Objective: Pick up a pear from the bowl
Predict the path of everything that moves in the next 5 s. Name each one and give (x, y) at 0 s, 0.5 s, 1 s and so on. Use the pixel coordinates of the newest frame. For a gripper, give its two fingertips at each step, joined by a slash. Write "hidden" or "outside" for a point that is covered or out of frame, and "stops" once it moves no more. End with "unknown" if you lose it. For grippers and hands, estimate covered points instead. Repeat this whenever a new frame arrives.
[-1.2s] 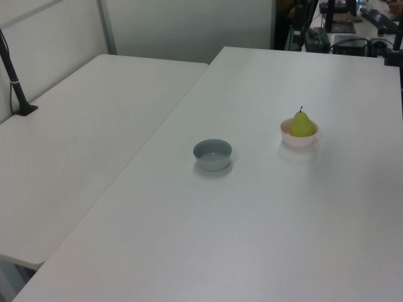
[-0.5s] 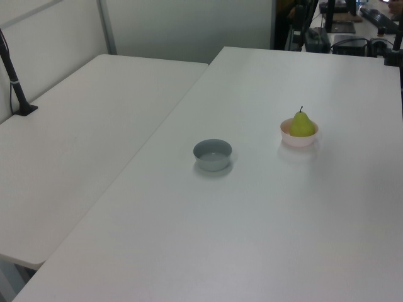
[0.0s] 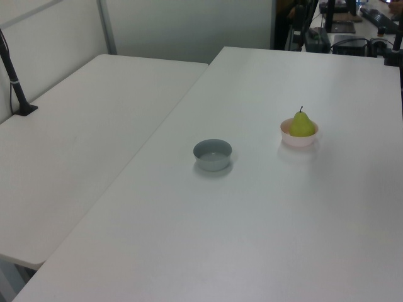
green pear: (302, 126) (302, 126) (302, 126) (302, 126) (302, 126) (302, 126) (302, 126) (302, 127) (301, 125) (297, 104) (297, 72)
gripper: (303, 32)/(296, 43) (301, 32)/(298, 43) (304, 36)/(307, 47) (306, 58)/(310, 70) (301, 87)/(303, 100) (303, 102)/(305, 115) (301, 116)/(303, 130) (301, 123)/(303, 132) (300, 121)/(302, 130) (297, 97)/(297, 106) (297, 67)/(297, 75)

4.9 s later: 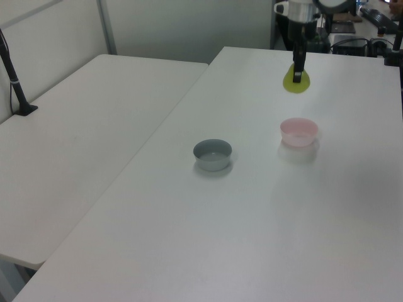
green pear: (297, 79) (298, 55) (303, 50) (307, 67) (306, 83) (307, 88) stops
gripper: (296, 74)/(296, 83) (299, 48)/(298, 56) (304, 43)/(303, 50) (308, 63)/(310, 69) (306, 78)/(307, 85) (307, 83)/(309, 89) (308, 77)/(308, 87) (311, 58)/(307, 67) (316, 36)/(306, 44) (319, 32)/(308, 40) (305, 33)/(299, 42)

